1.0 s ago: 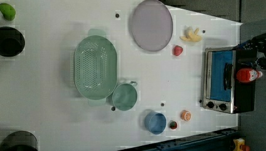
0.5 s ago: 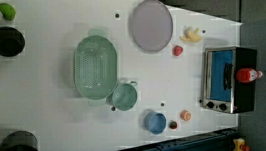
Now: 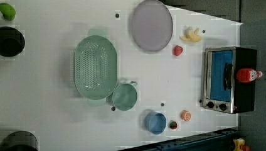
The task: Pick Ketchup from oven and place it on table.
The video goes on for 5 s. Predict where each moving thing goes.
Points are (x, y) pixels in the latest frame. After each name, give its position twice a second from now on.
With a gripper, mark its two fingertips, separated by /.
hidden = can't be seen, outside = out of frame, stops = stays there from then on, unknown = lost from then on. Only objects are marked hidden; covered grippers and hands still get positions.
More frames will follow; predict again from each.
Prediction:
red ketchup bottle: (248, 75) (248, 75) (248, 75) (248, 78) (254, 76) (263, 72) (261, 52) (212, 60) (193, 69) (172, 75) (172, 74)
black robot gripper: outside (255, 71)/(258, 91) (261, 69)/(261, 87) (250, 70)/(252, 87) outside outside outside (200, 61)/(216, 74) (185, 69)/(197, 80) (174, 70)/(184, 84) (213, 57)/(222, 75)

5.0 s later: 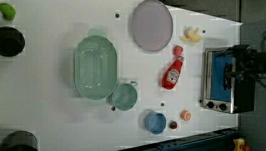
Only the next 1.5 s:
black robot gripper: (216, 56)/(225, 75) (228, 51)/(237, 71) (232, 52)/(242, 72) (236, 53)/(246, 74)

